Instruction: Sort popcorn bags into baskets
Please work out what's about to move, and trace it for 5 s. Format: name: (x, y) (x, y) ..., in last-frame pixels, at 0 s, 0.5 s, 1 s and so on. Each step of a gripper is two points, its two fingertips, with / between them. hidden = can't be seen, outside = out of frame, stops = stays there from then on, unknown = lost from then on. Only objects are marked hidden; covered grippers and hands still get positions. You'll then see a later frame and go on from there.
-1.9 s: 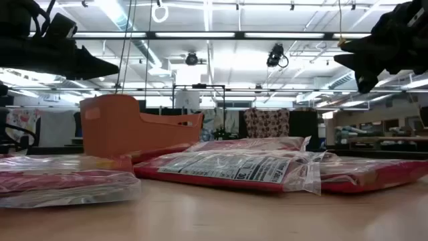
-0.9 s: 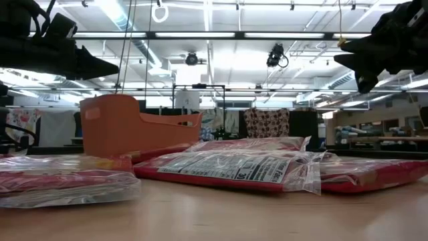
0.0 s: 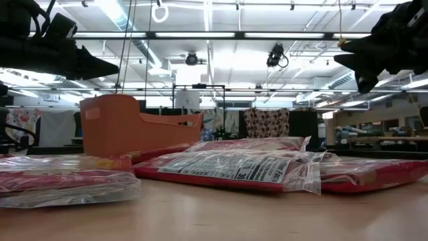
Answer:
red popcorn bag: (167, 153) (167, 153) (167, 153) (167, 153) (167, 153) (167, 153) (167, 153) (167, 154) (167, 155) (167, 140) (165, 101)
red popcorn bag: (249, 148) (249, 148) (249, 148) (249, 148) (249, 148) (249, 148) (249, 148) (249, 148) (249, 148) (253, 148) (262, 149)
robot's left gripper: (118, 70)/(119, 69) (118, 70)/(119, 69) (117, 64)/(119, 53) (114, 48)/(113, 36) (124, 9)/outside outside (191, 67)/(197, 55) (186, 128)/(188, 133) (173, 148)/(173, 156) (169, 160)/(169, 163) (177, 115)/(178, 115)
robot's right gripper: (341, 50)/(334, 60) (341, 50)/(334, 60) (341, 50)/(334, 60) (337, 38)/(332, 48) outside/(344, 7) outside/(344, 9) (340, 6)/(337, 19) (334, 7)/(331, 19) (328, 7)/(326, 20) (329, 4)/(326, 17) (329, 3)/(327, 16)

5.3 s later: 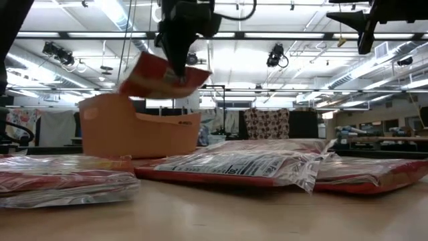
red popcorn bag: hidden hidden hidden hidden hidden hidden hidden (215, 154) (207, 132) (194, 94) hidden
robot's left gripper: (180, 77)/(181, 76) (176, 90)/(177, 90) (152, 129)/(153, 131) (178, 110)/(183, 110) (215, 127)/(220, 127) (210, 142)/(213, 148) (218, 147)/(220, 154) (212, 151)/(213, 154) (210, 120)/(211, 120) (198, 71)/(198, 71) (163, 73)/(163, 73)

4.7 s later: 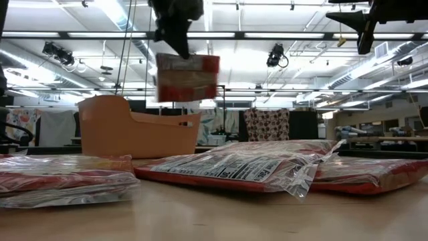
red popcorn bag: (9, 161) (9, 161) (9, 161) (9, 161) (9, 161) (10, 161) (16, 160) (21, 160) (25, 160) stops
robot's left gripper: (187, 59)/(187, 59) (151, 95)/(151, 95) (146, 112)/(150, 113) (175, 100)/(179, 96) (127, 78)/(116, 60) outside outside (40, 153)/(20, 157) (52, 125)/(41, 128) (31, 137)/(9, 146) (33, 147)/(6, 158)

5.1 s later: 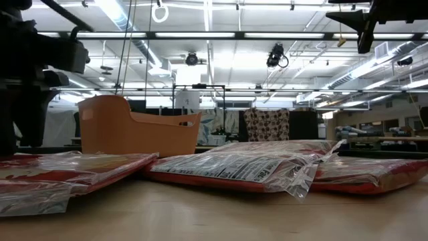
red popcorn bag: (25, 161) (24, 161) (30, 149) (109, 108) (173, 76) hidden hidden hidden hidden hidden hidden
red and yellow popcorn bag: (53, 178) (53, 178) (53, 178) (53, 178) (53, 178) (53, 178) (53, 178) (53, 178) (59, 178) (124, 162) (137, 159)
robot's left gripper: (34, 148)/(7, 158) (13, 167)/outside outside (148, 70)/(148, 70) (169, 72)/(169, 72) (148, 106)/(155, 105) (153, 69)/(160, 49) (114, 134)/(102, 121) (92, 176)/(58, 179) (119, 144)/(121, 149) (107, 137)/(80, 146)

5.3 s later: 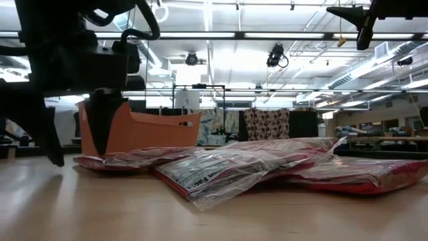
red and yellow popcorn bag: (137, 159) (138, 159) (143, 130) (148, 105) (151, 98) hidden hidden hidden hidden hidden hidden
red popcorn bag: (276, 150) (276, 150) (276, 150) (276, 151) (276, 152) (276, 152) (276, 152) (276, 152) (275, 153) (269, 153) (240, 134)
popcorn bag with nutrition label: (224, 174) (224, 174) (223, 174) (215, 176) (206, 178) stops
robot's left gripper: (102, 155)/(63, 169) (116, 155)/(88, 167) (102, 149)/(100, 150) (168, 75)/(168, 74) (155, 93)/(159, 93) (190, 78)/(188, 68) (225, 112)/(224, 105) (262, 130)/(247, 144) (256, 147)/(239, 165) (250, 163)/(237, 175) (224, 130)/(224, 130)
robot's right gripper: outside/(327, 10) outside/(326, 10) outside/(327, 10) outside/(325, 12) outside/(324, 13) outside/(324, 12) (325, 1)/(322, 14) stops

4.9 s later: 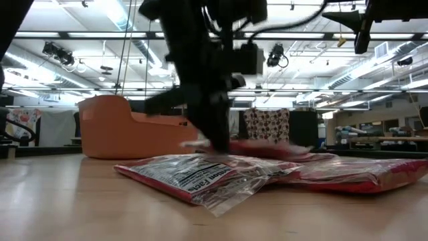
red popcorn bag: (249, 149) (205, 76) (159, 100) hidden hidden hidden hidden hidden hidden hidden hidden
popcorn bag with nutrition label: (203, 178) (203, 178) (203, 178) (203, 178) (203, 178) (200, 176) (187, 165) (182, 162) (182, 162) (180, 156) (179, 148)
robot's left gripper: (228, 151)/(227, 151) (201, 65)/(201, 65) (153, 98)/(154, 98) (171, 97)/(175, 91) (190, 64)/(178, 56) (191, 138)/(167, 137) (174, 163)/(175, 167) (193, 136)/(187, 138) (191, 155)/(173, 169) (180, 163)/(175, 166) (185, 102)/(185, 102)

